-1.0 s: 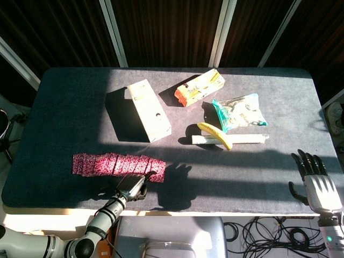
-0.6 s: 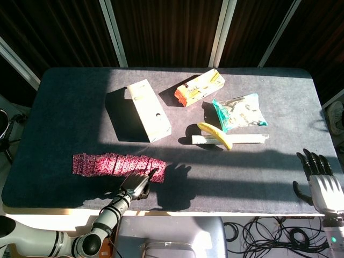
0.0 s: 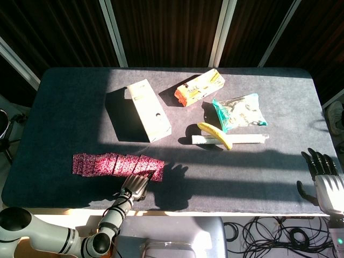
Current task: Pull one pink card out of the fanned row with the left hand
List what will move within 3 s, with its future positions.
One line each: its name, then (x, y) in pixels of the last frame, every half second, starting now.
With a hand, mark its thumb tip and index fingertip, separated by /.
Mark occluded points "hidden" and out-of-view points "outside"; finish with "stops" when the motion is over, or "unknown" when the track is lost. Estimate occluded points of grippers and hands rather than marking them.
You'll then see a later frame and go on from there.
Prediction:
pink patterned card: (156, 170) (160, 180) (157, 196) stops
pink patterned card: (154, 169) (154, 169) (154, 169) (155, 169) (157, 170) (171, 172) (174, 175)
left robot hand: (137, 199)/(154, 171) (140, 206)/(158, 180) (138, 213)/(155, 191) (135, 201)/(154, 172) (138, 200)/(155, 174) (153, 202)/(169, 178) (154, 199)/(176, 169)
right robot hand: (298, 182)/(302, 152) (300, 181)/(305, 152) (302, 181)/(307, 152) (305, 181)/(310, 151) (310, 180)/(317, 150) stops

